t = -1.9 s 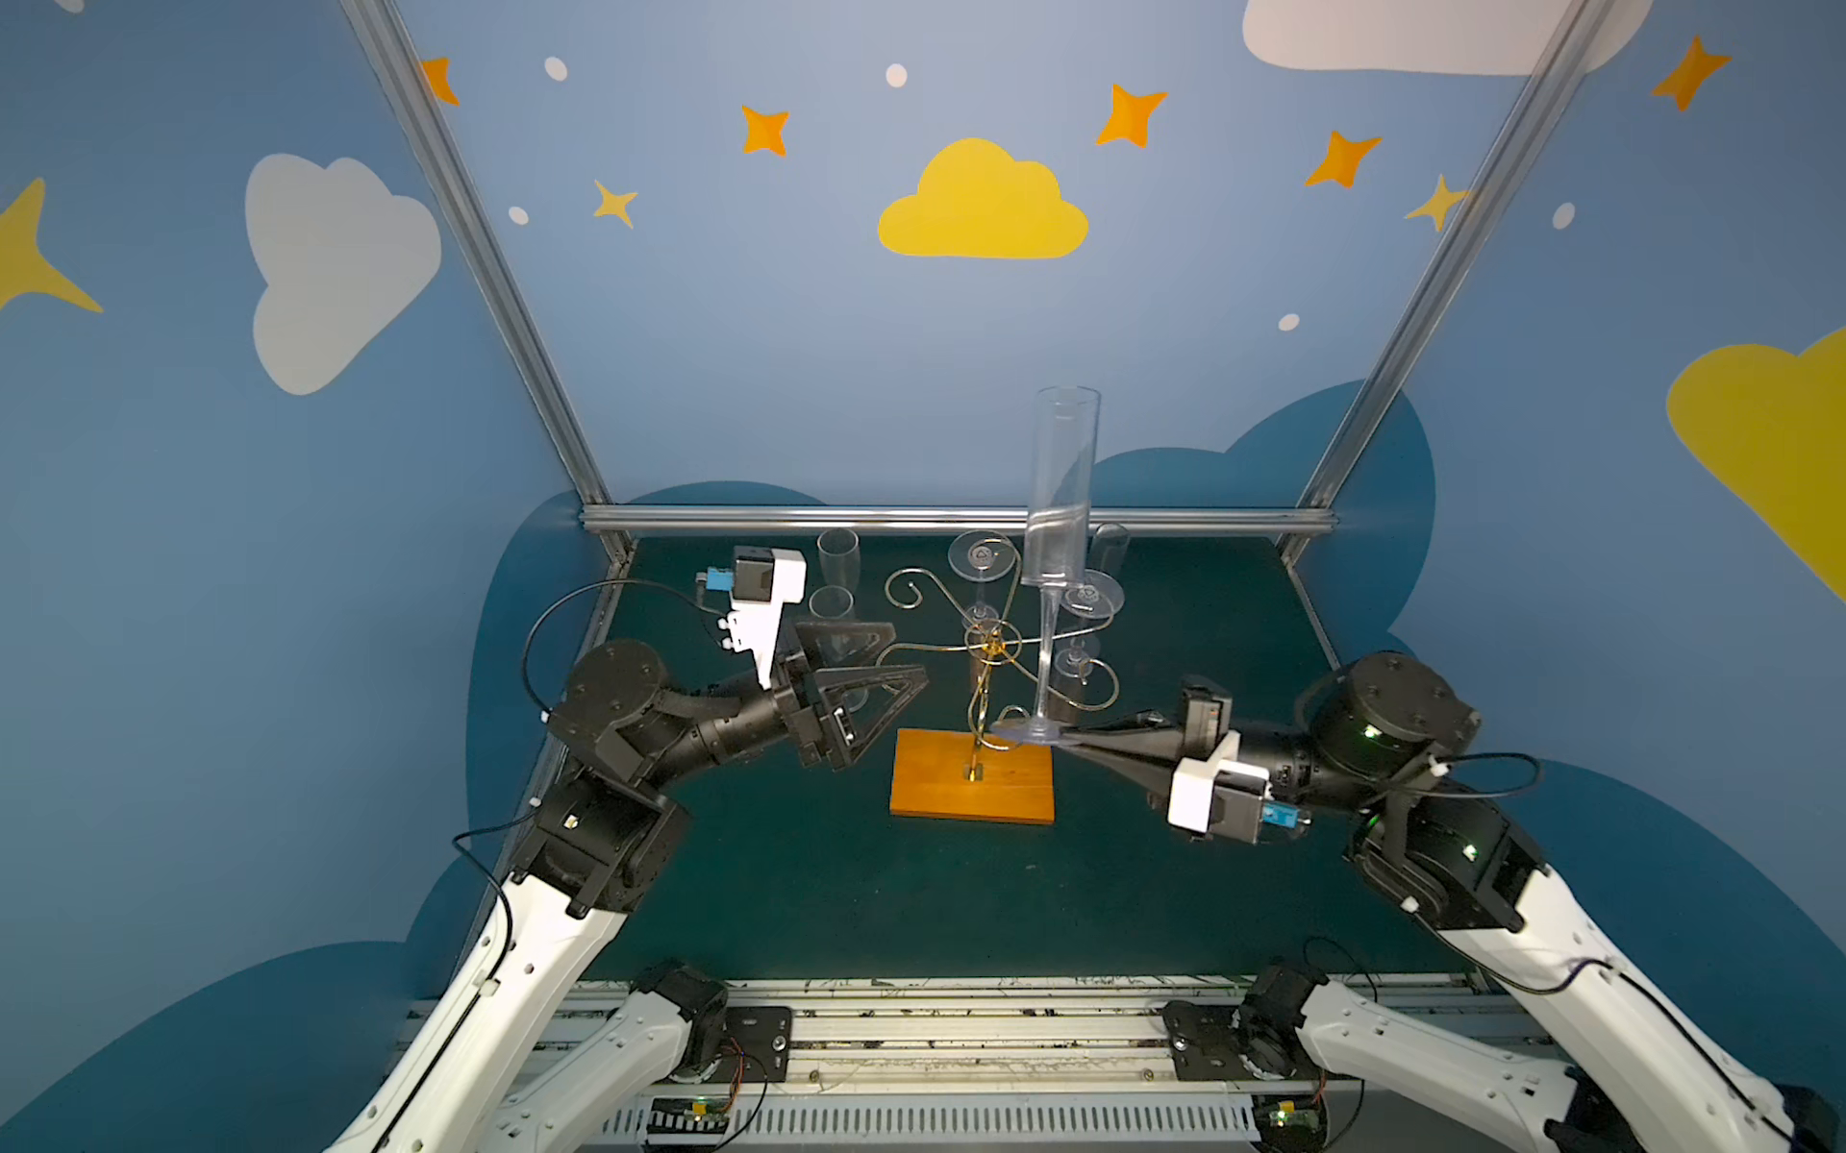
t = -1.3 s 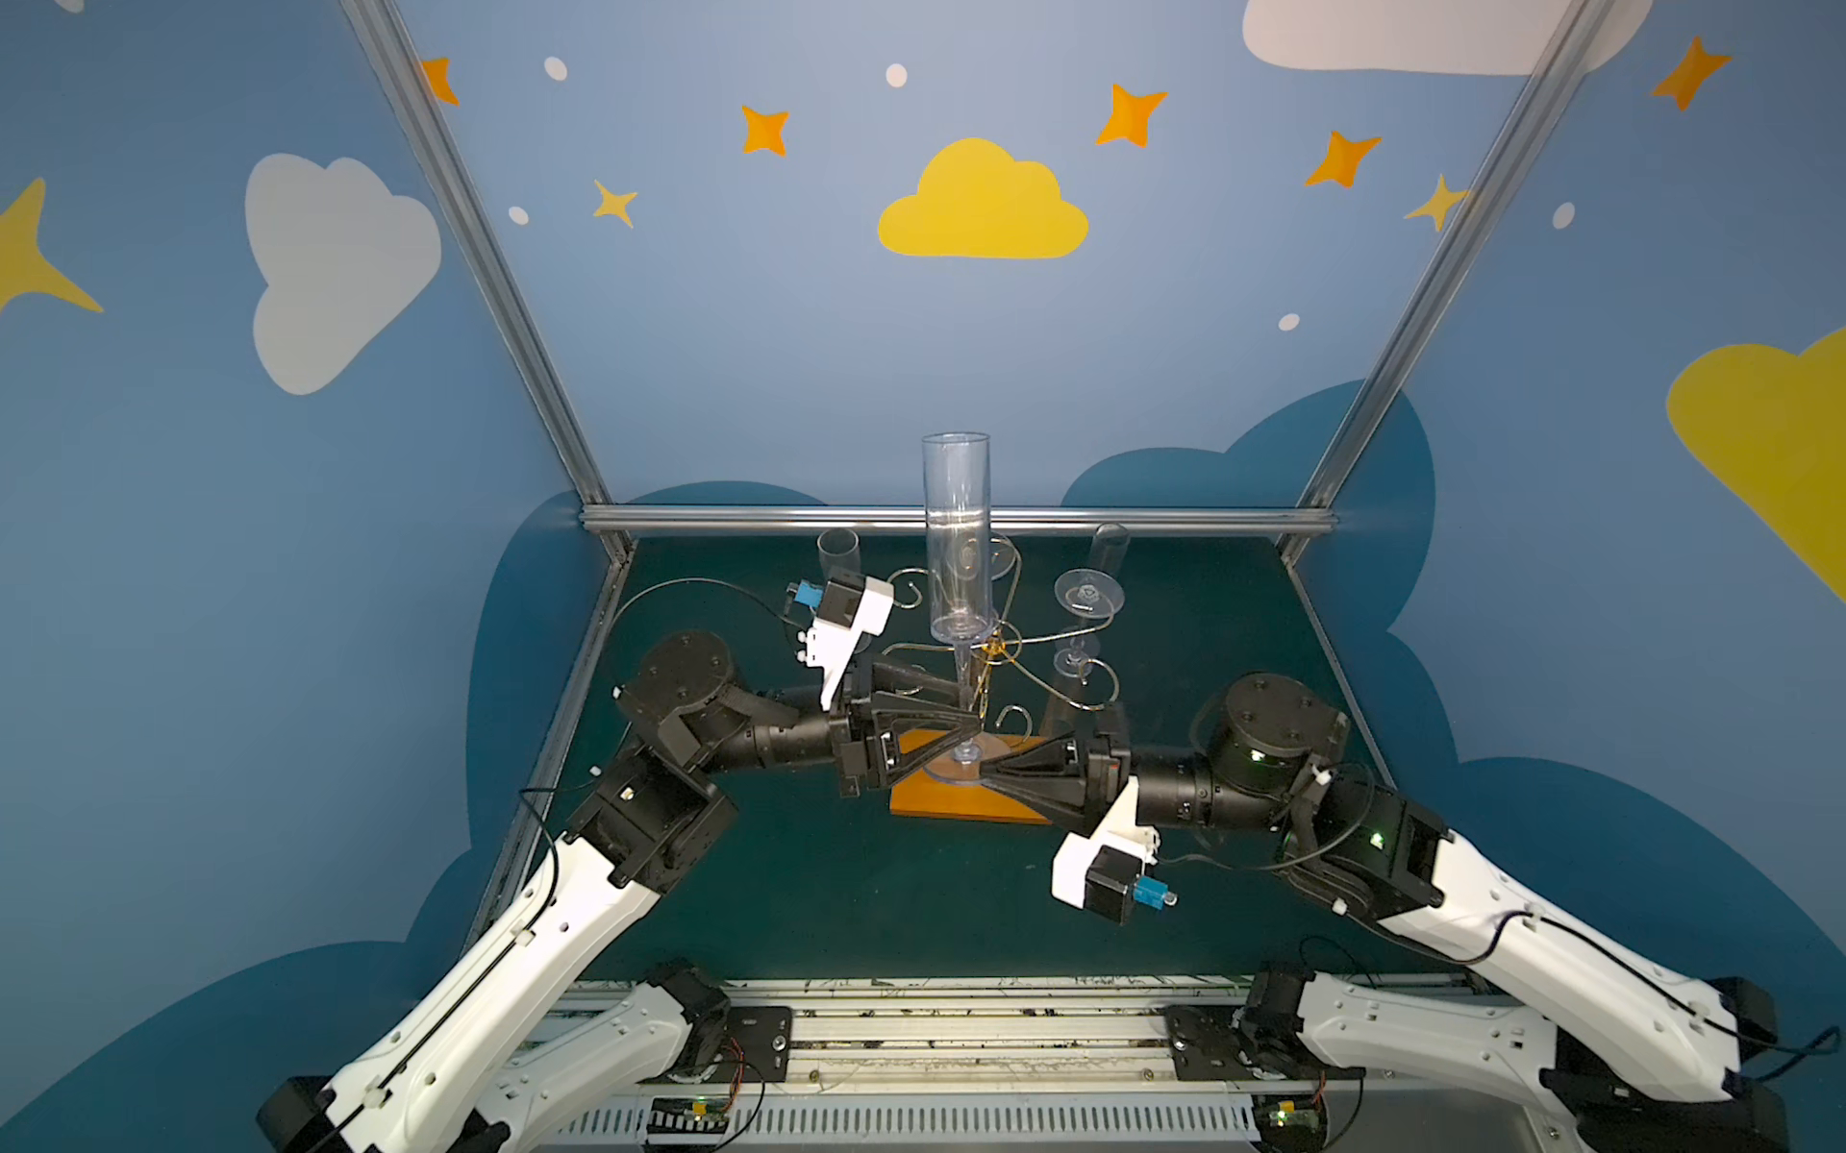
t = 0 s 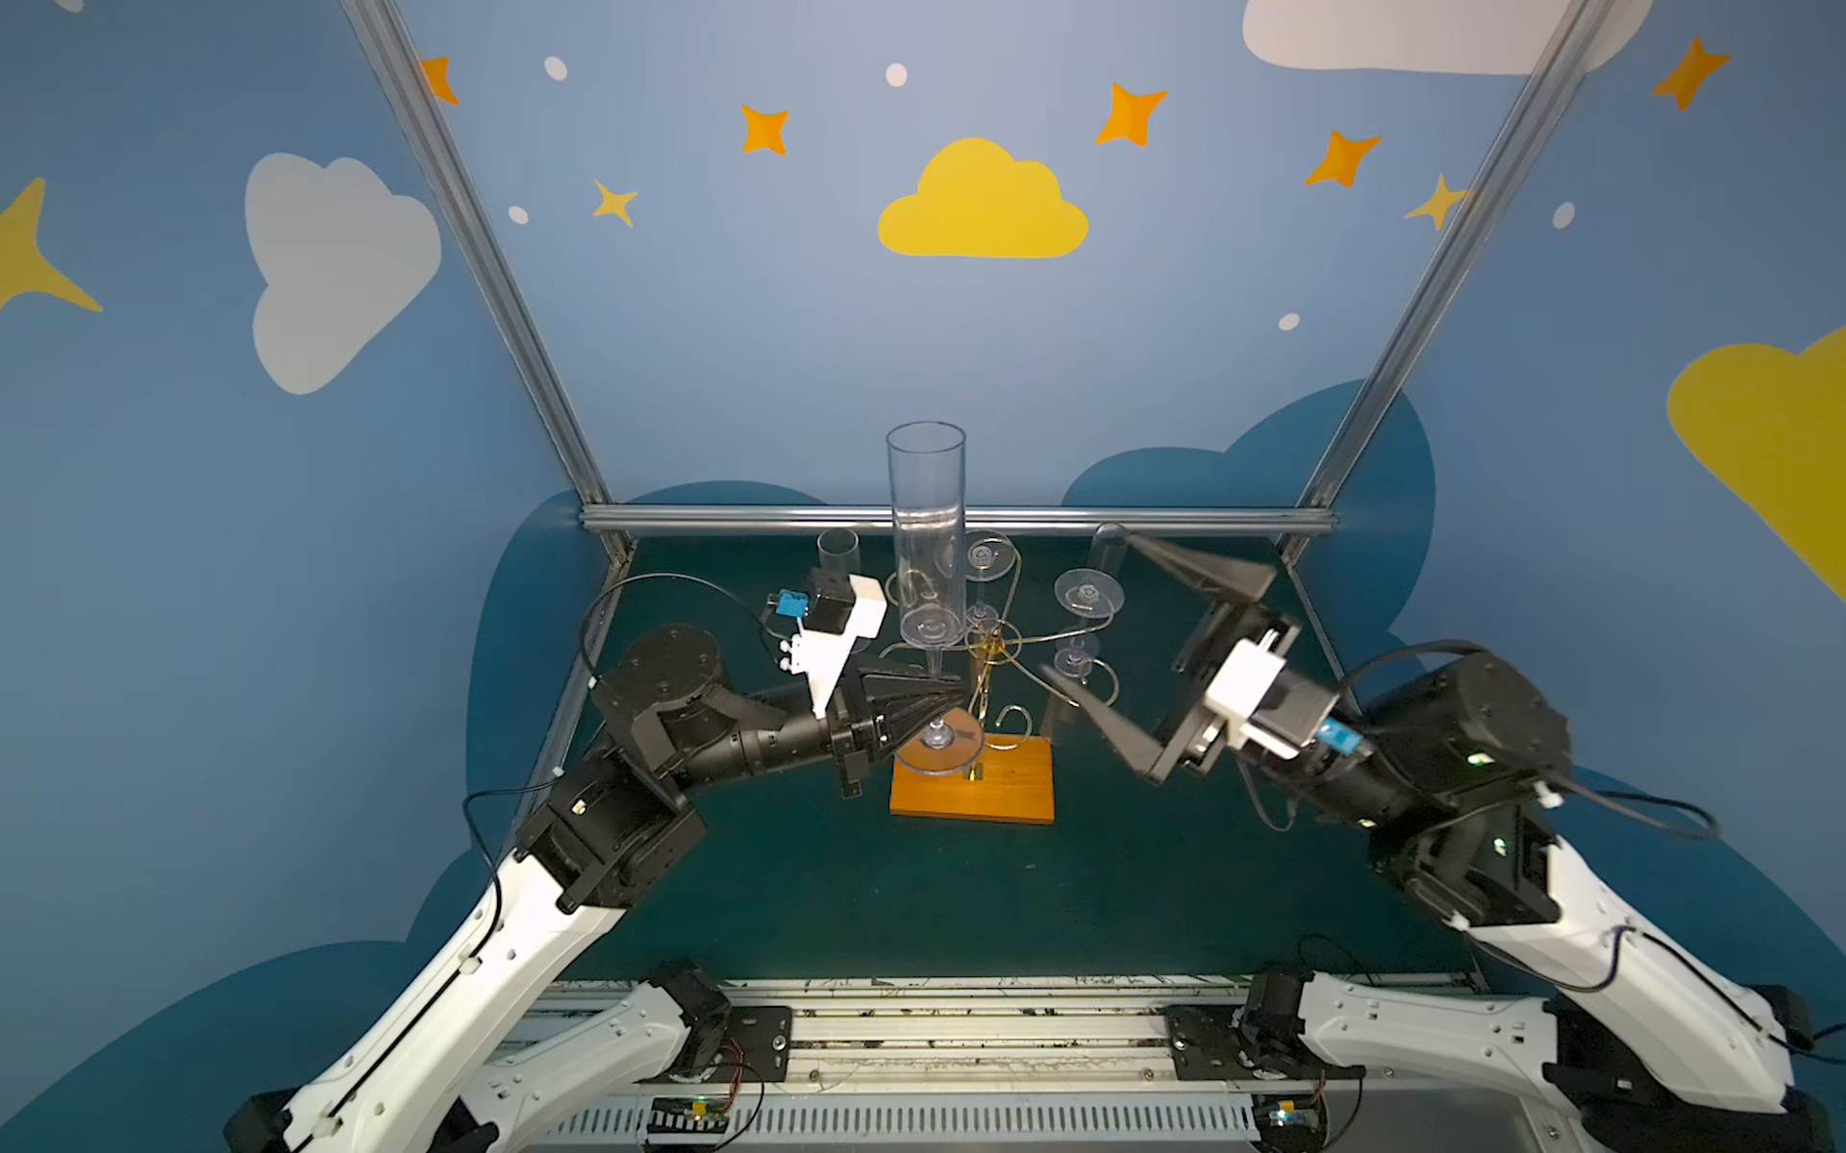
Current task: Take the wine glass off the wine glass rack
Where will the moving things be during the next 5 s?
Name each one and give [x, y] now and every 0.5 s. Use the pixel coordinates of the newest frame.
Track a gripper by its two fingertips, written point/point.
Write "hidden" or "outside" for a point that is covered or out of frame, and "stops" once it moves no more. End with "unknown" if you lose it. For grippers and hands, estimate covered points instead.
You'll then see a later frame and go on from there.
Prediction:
clear champagne flute: [929, 576] [950, 588] [990, 608] [1026, 618] [1032, 615] [1088, 596] [1160, 527] [1213, 548] [1188, 585] [1151, 620] [1116, 626]
left gripper: [972, 692]/[966, 683] [970, 688]/[962, 679] [978, 697]/[968, 687] [989, 704]/[975, 690] [999, 719]/[959, 673] [943, 751]/[881, 664] [878, 758]/[809, 671] [879, 746]/[805, 665] [888, 730]/[810, 655] stops
right gripper: [1041, 672]/[1125, 536] [990, 640]/[1050, 517] [965, 621]/[1006, 513] [963, 604]/[994, 531] [968, 595]/[995, 536] [1036, 562]/[1069, 504] [1111, 492]/[1159, 443] [1183, 494]/[1232, 469] [1165, 538]/[1206, 515] [1131, 571]/[1168, 551] [1105, 605]/[1134, 574]

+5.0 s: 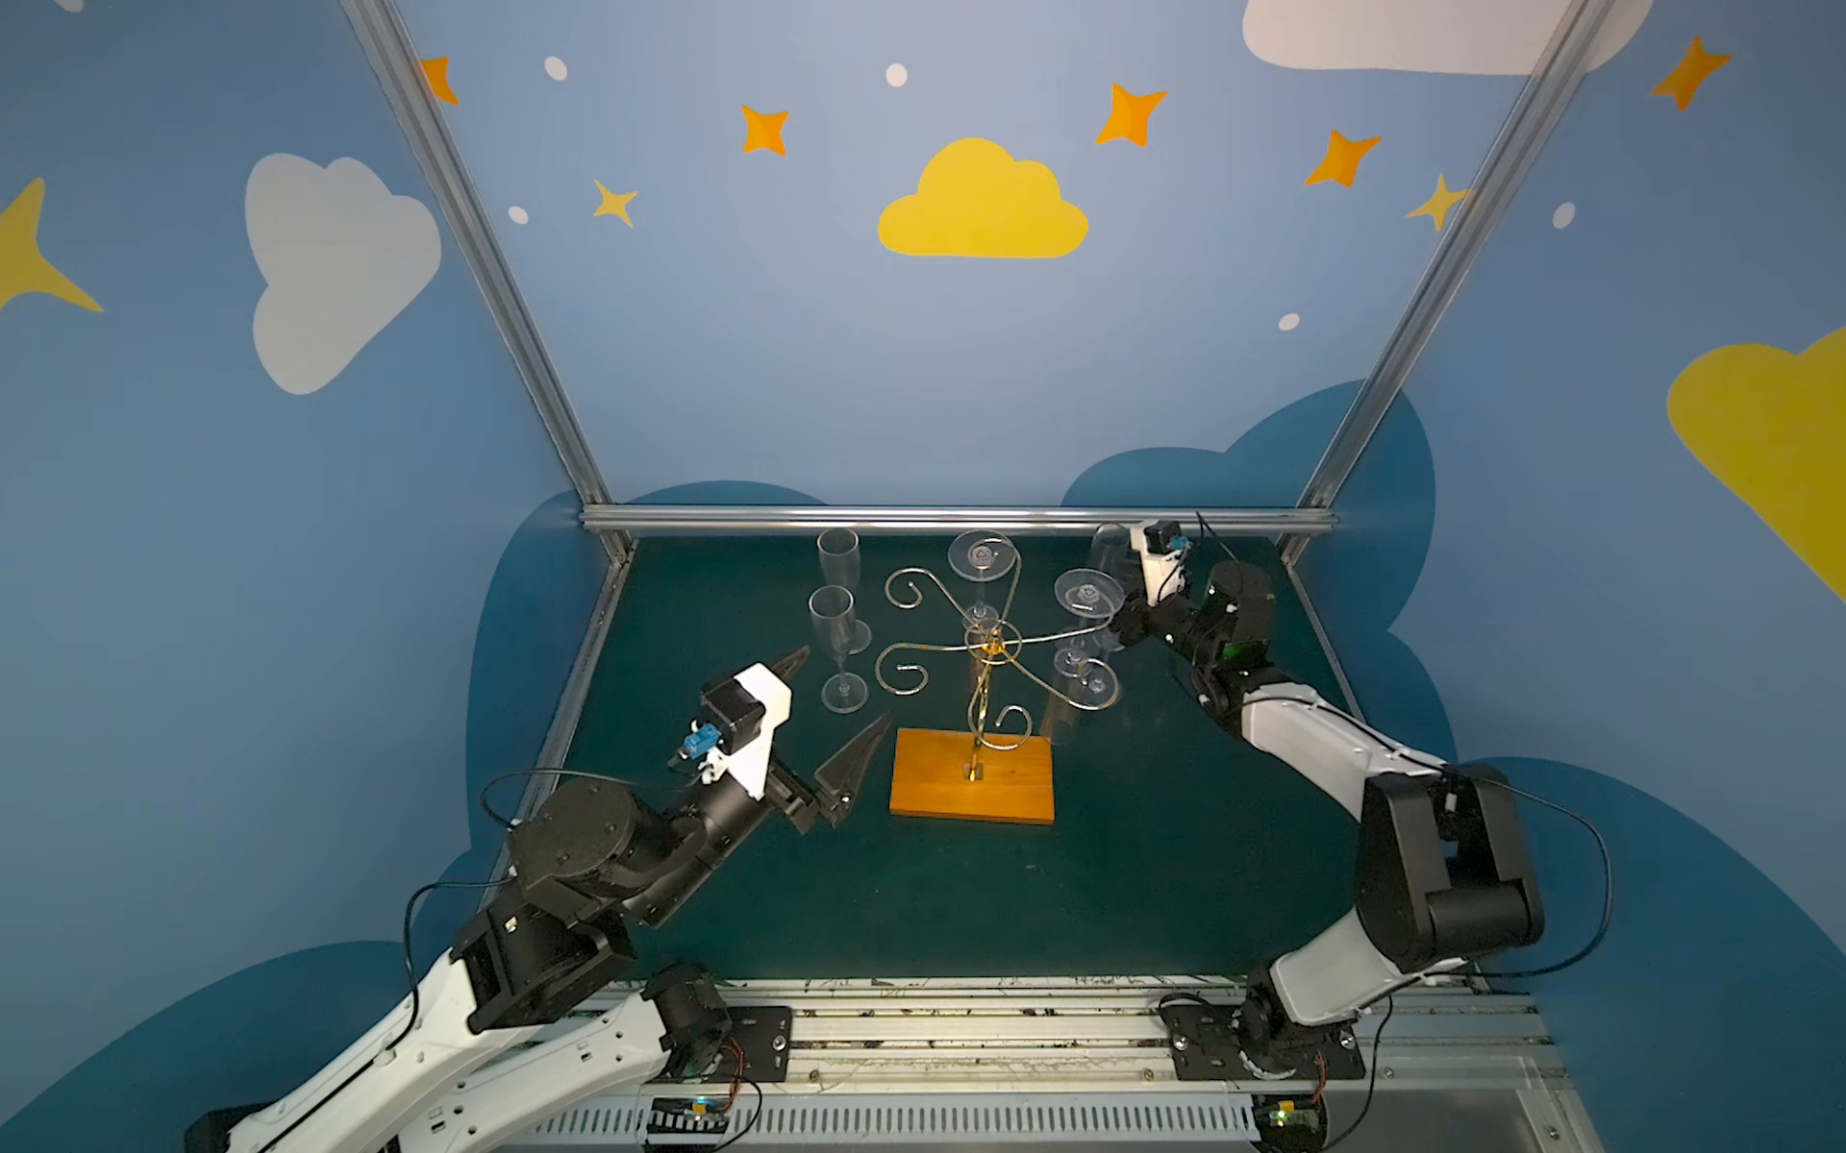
left gripper: [888, 718]/[811, 649] [894, 718]/[813, 646] [897, 718]/[816, 646] [897, 720]/[816, 646] [888, 723]/[809, 650] [867, 727]/[788, 657] [857, 694]/[761, 637] [895, 571]/[847, 548] [941, 502]/[927, 493] [958, 518]/[947, 509] [975, 533]/[966, 525]
right gripper: [1105, 605]/[1134, 574] [1096, 620]/[1125, 582] [1094, 625]/[1125, 589] [1091, 632]/[1125, 598] [1090, 634]/[1136, 595] [1112, 605]/[1165, 579] [1148, 596]/[1213, 579] [1178, 630]/[1242, 613] [1184, 667]/[1236, 655] [1179, 685]/[1230, 670] [1174, 703]/[1223, 686]

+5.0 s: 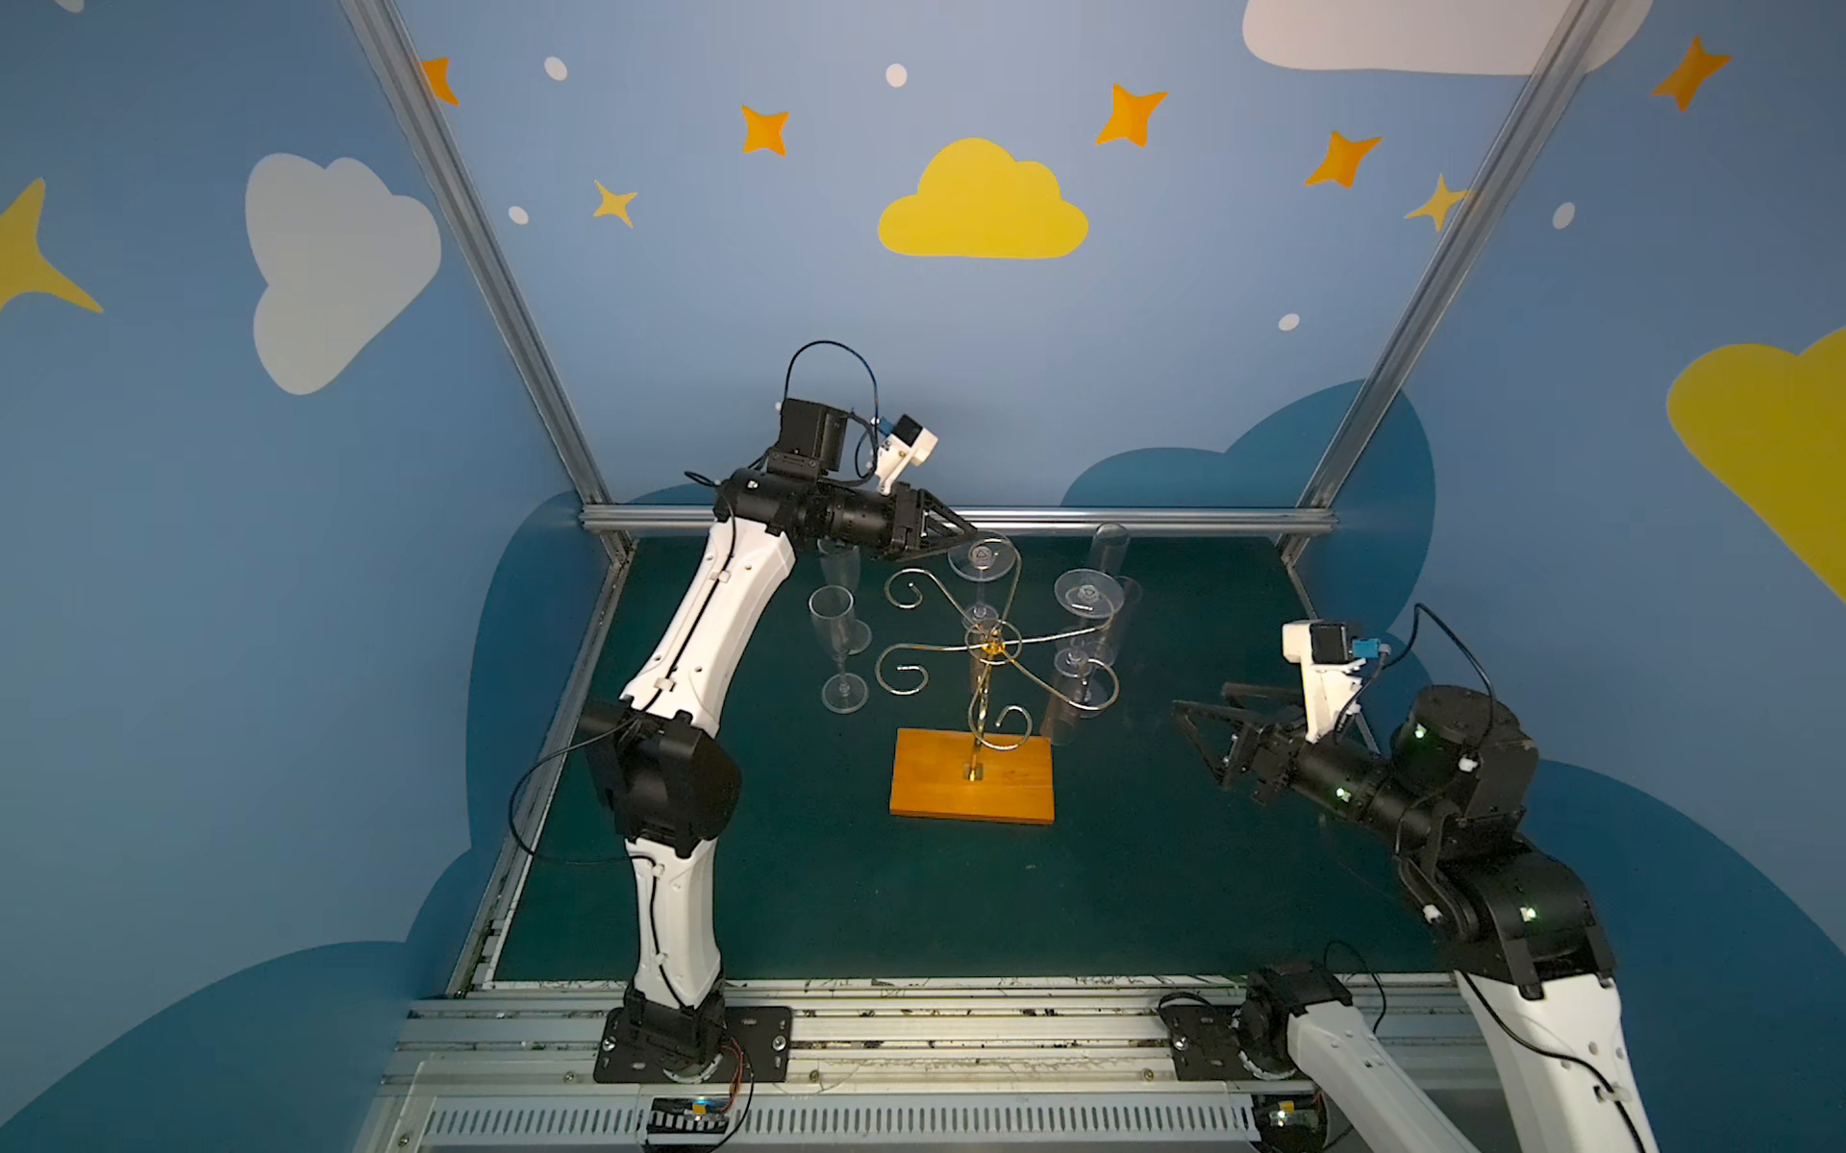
clear champagne flute: [981, 597] [981, 597] [978, 596] [965, 588] [963, 574] [973, 562] [991, 562] [997, 576] [988, 577] [959, 569] [946, 527]
left gripper: [975, 533]/[966, 525] [975, 537]/[968, 529] [975, 541]/[969, 533] [975, 536]/[970, 530] [981, 531]/[975, 525] [995, 521]/[989, 515] [1014, 521]/[1008, 515] [1014, 531]/[1008, 525] [1005, 533]/[999, 527] [986, 535]/[980, 530] [984, 516]/[978, 510]

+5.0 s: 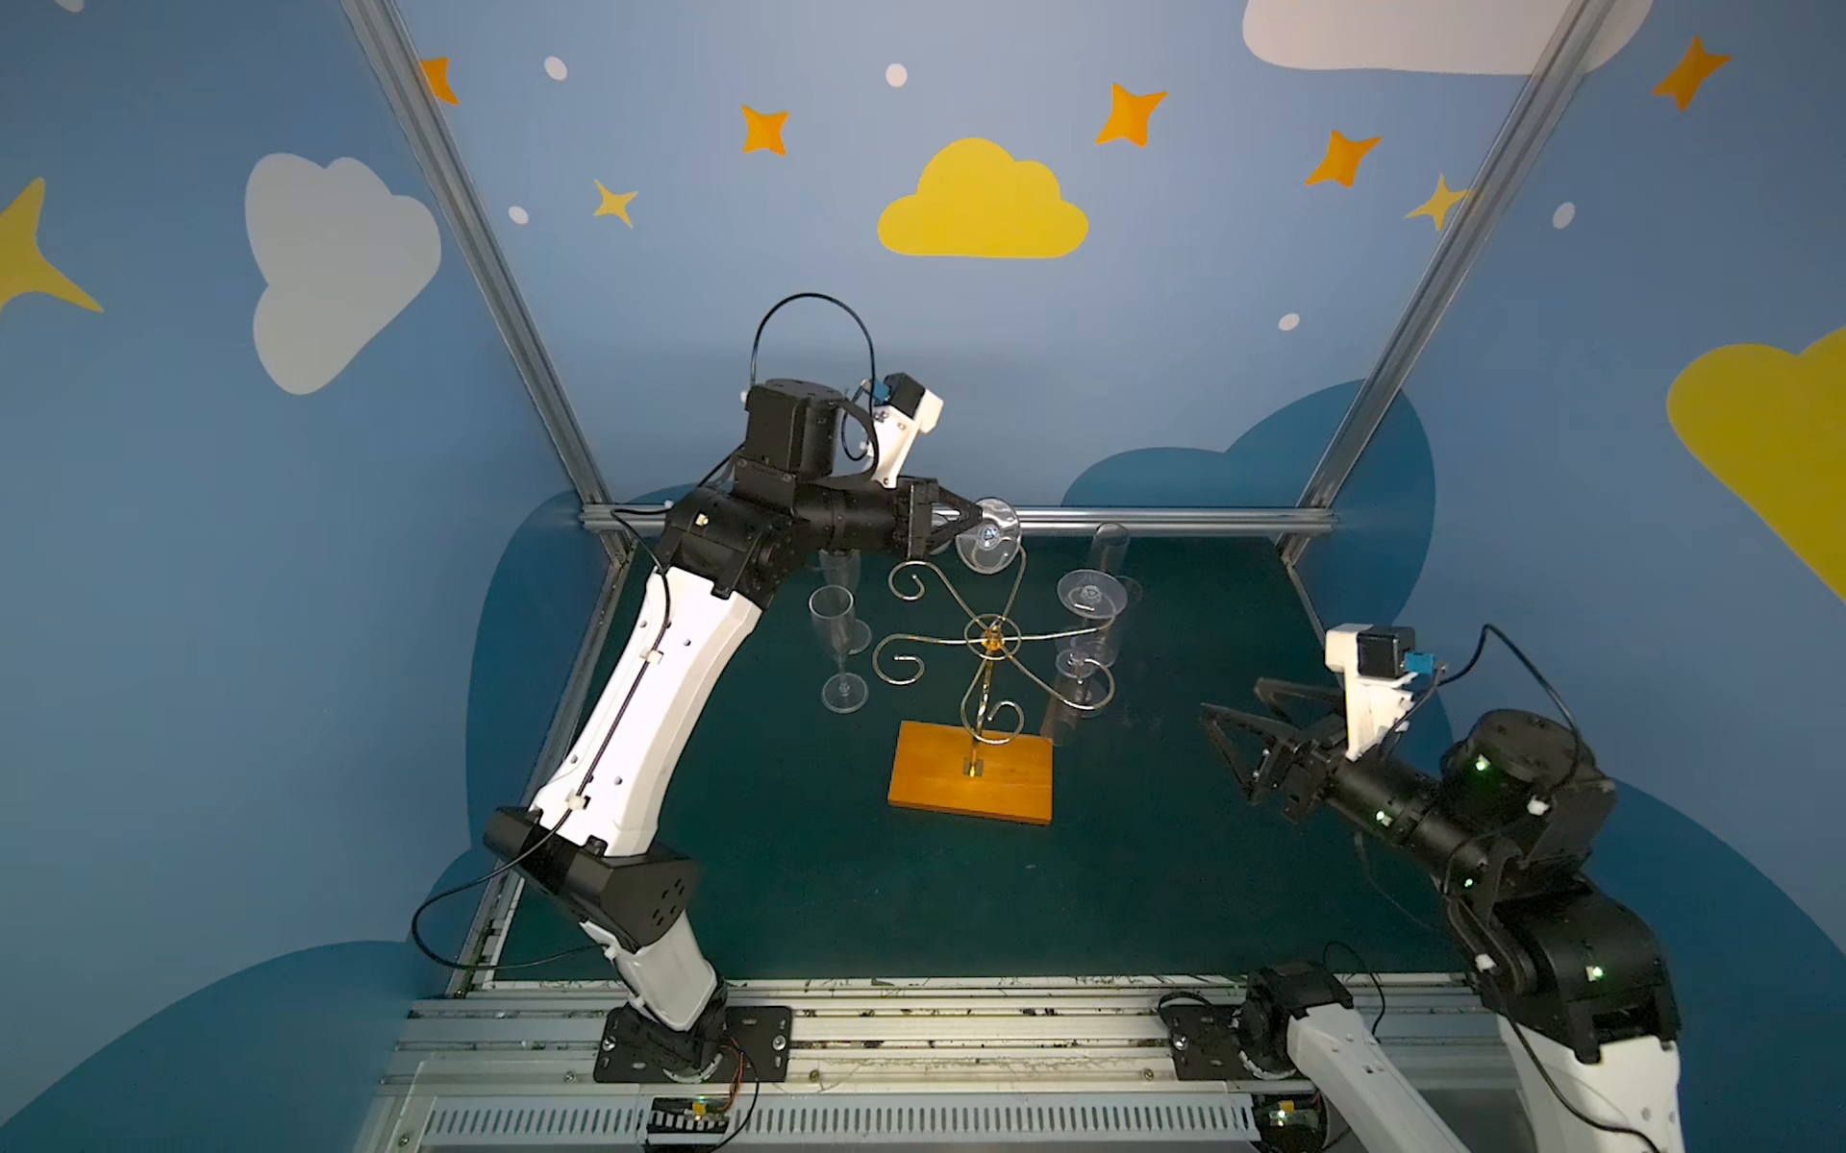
clear champagne flute: [946, 527] [997, 522] [1048, 516] [1099, 510] [1115, 524] [1129, 537] [1111, 525] [1074, 541] [1040, 557] [1008, 573] [986, 583]
left gripper: [984, 516]/[978, 510] [1028, 578]/[1020, 572] [1072, 641]/[1062, 633] [1116, 703]/[1105, 695] [1124, 708]/[1112, 701] [1130, 716]/[1117, 702] [1007, 608]/[929, 640] [1014, 605]/[959, 577] [1023, 591]/[985, 535] [1036, 562]/[1002, 525] [1041, 546]/[1009, 519]
right gripper: [1203, 706]/[1258, 683] [1173, 688]/[1212, 660] [1143, 670]/[1167, 637] [1113, 651]/[1122, 614] [1100, 647]/[1109, 623] [1086, 643]/[1095, 631] [1070, 631]/[1079, 620] [1036, 642]/[1045, 629] [1006, 654]/[1015, 640] [983, 669]/[992, 656] [969, 682]/[984, 654]

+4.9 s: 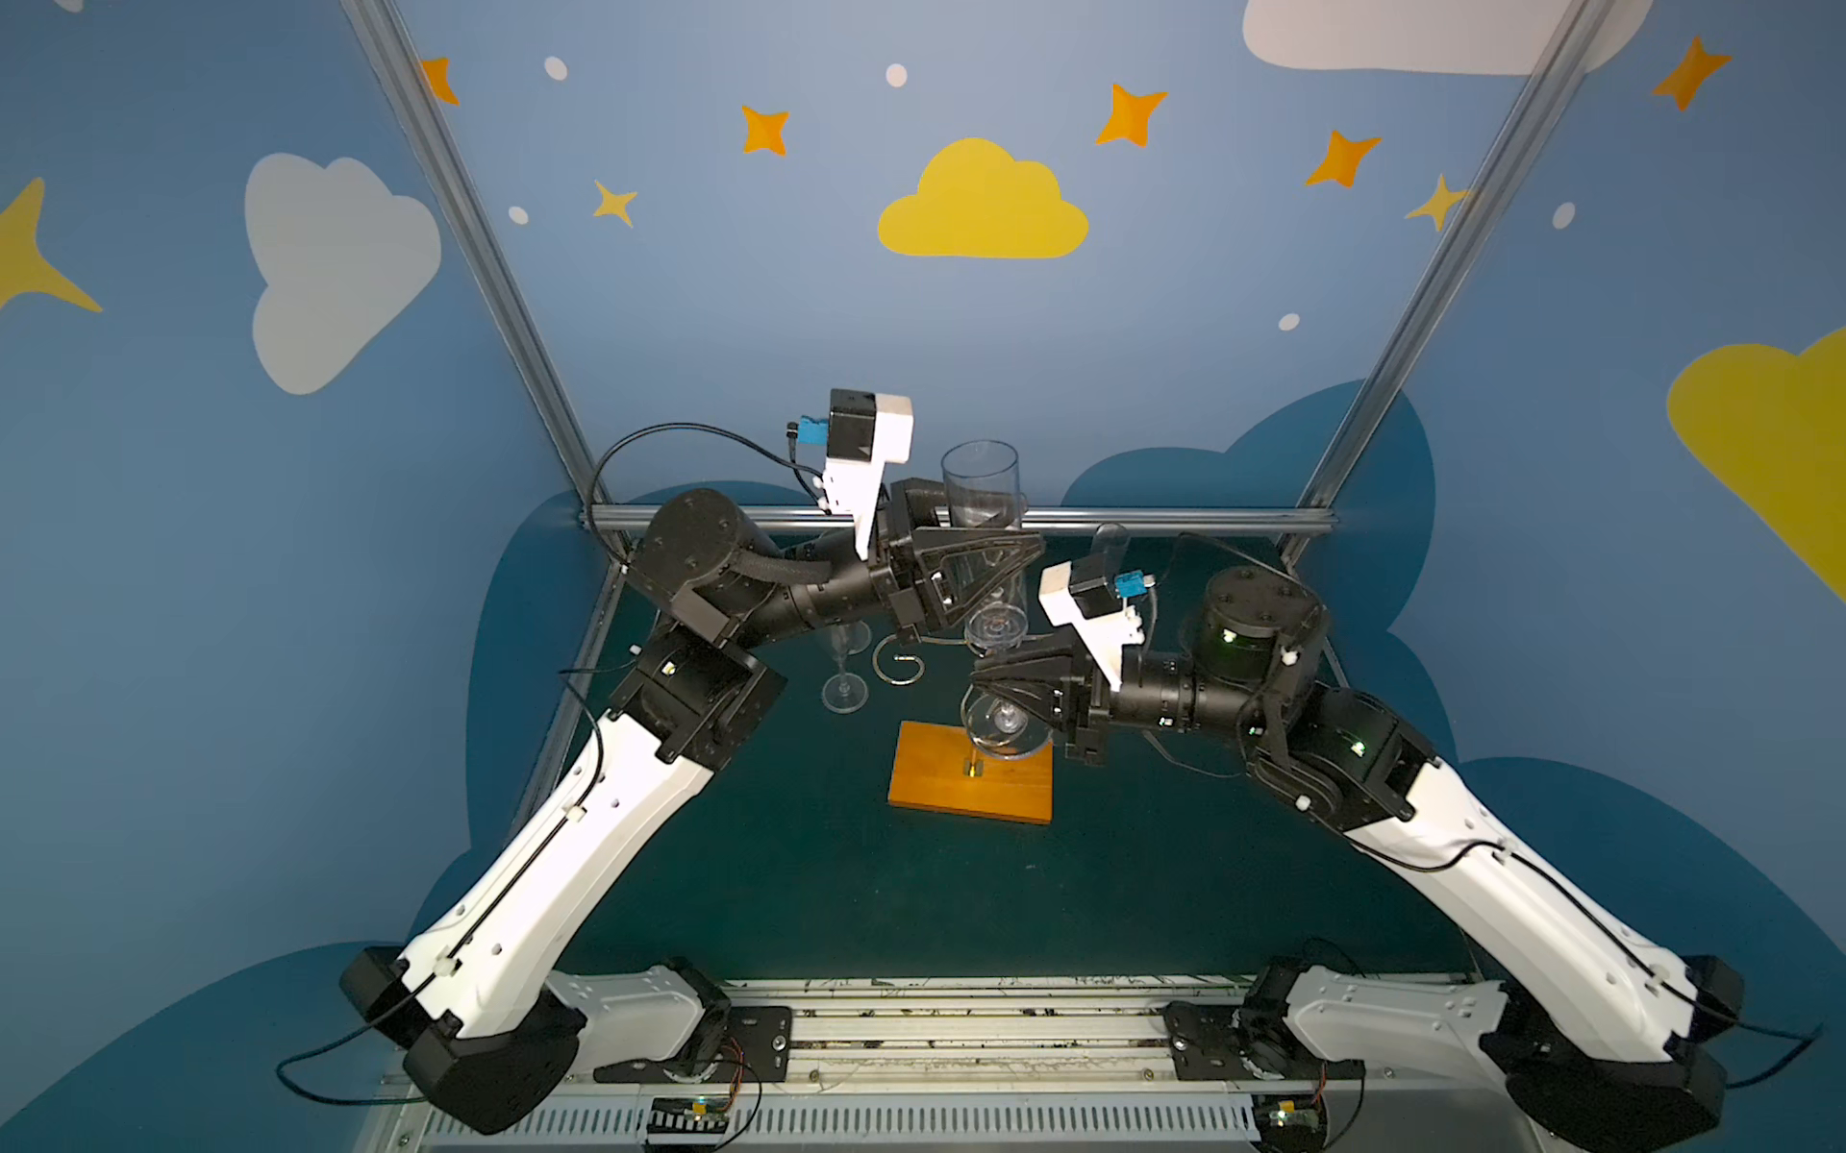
clear champagne flute: [989, 582] [975, 588] [825, 628] [811, 657] [802, 682] [817, 689] [831, 698] stops
left gripper: [1044, 545]/[1012, 519] [1027, 551]/[998, 519] [874, 594]/[831, 562] [852, 623]/[808, 605] [835, 648]/[792, 642] [840, 659]/[802, 653] [851, 669]/[813, 663] stops
right gripper: [969, 677]/[978, 666] [966, 700]/[1007, 605] [1073, 675]/[1131, 574] [1115, 687]/[1184, 599] [1147, 696]/[1226, 620] stops

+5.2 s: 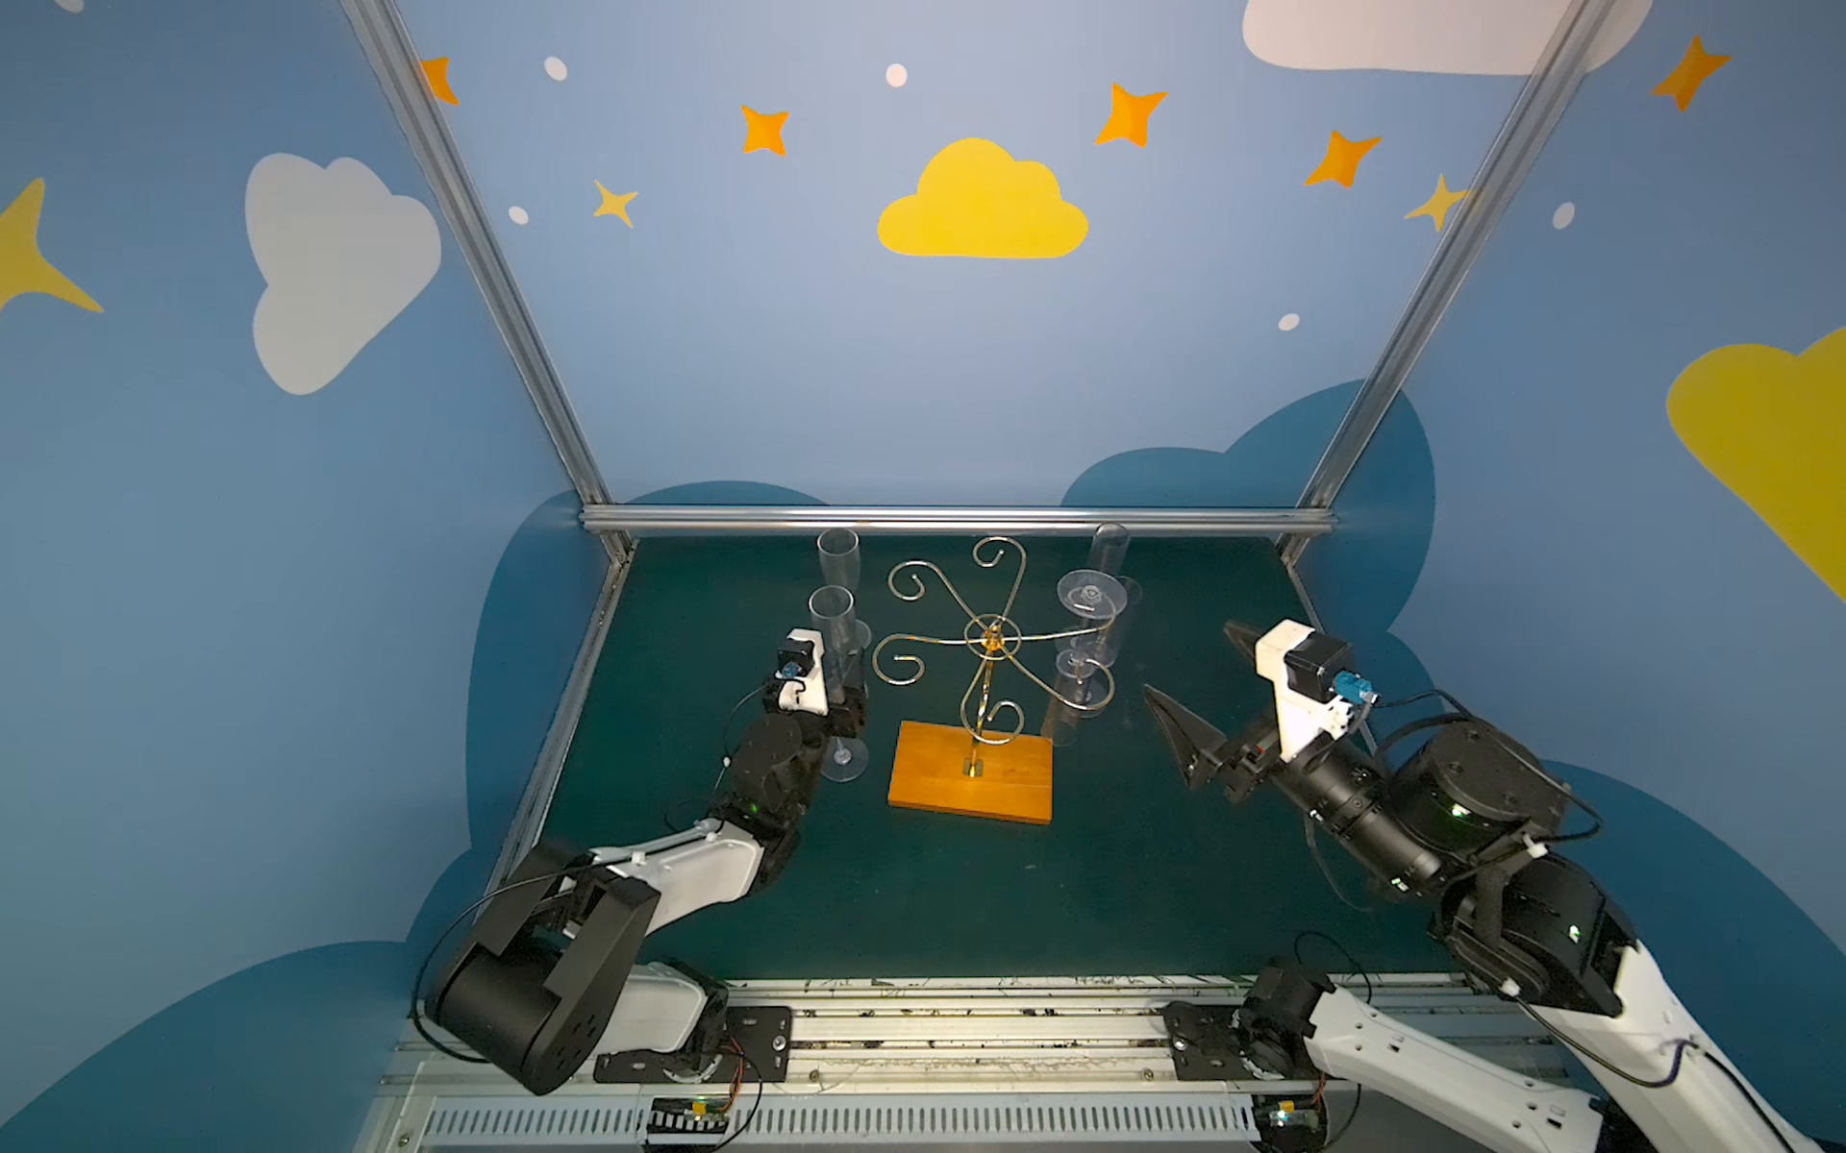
left gripper: [862, 677]/[805, 663] [848, 666]/[779, 654] [793, 672]/[715, 672] [805, 693]/[730, 691] [828, 700]/[756, 695] [828, 703]/[761, 698] [828, 706]/[767, 700] [825, 704]/[765, 703] [821, 705]/[760, 705] stops
right gripper: [1145, 686]/[1226, 623] [1174, 666]/[1266, 623] [1148, 571]/[1234, 559] [1158, 559]/[1189, 547] [1131, 568]/[1148, 556] [1111, 571]/[1125, 559] [1093, 571]/[1105, 562] [1084, 576]/[1093, 567] [1082, 576]/[1090, 568] [1088, 575]/[1097, 567] [1100, 573]/[1108, 565]

